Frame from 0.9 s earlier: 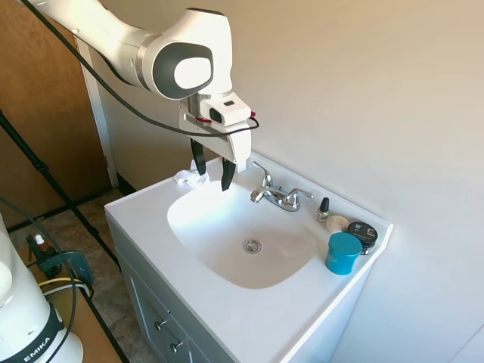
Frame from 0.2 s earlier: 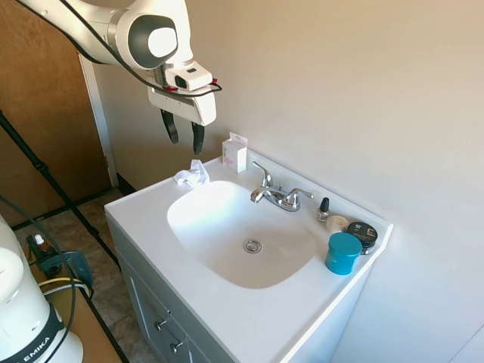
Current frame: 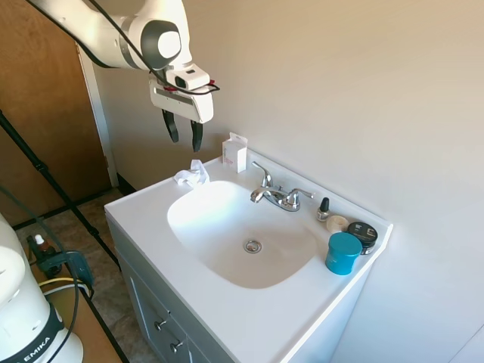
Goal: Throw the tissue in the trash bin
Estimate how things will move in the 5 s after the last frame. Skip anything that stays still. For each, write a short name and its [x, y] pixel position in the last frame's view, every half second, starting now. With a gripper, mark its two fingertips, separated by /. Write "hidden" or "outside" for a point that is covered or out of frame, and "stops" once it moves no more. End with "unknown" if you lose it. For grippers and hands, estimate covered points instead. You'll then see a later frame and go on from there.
crumpled white tissue: [192, 175] [192, 175] [192, 175] [191, 175] [191, 174] [191, 168] [192, 162] [173, 157] [158, 166] [158, 175] hidden
robot gripper: [175, 142]/[196, 152] [184, 157]/[203, 166] [190, 167]/[206, 175] [191, 169]/[203, 177] [192, 169]/[200, 176] [194, 164]/[199, 168] [195, 159]/[198, 161] [175, 153]/[178, 154] [160, 164]/[163, 165] [162, 174]/[164, 174] [161, 177]/[167, 178]

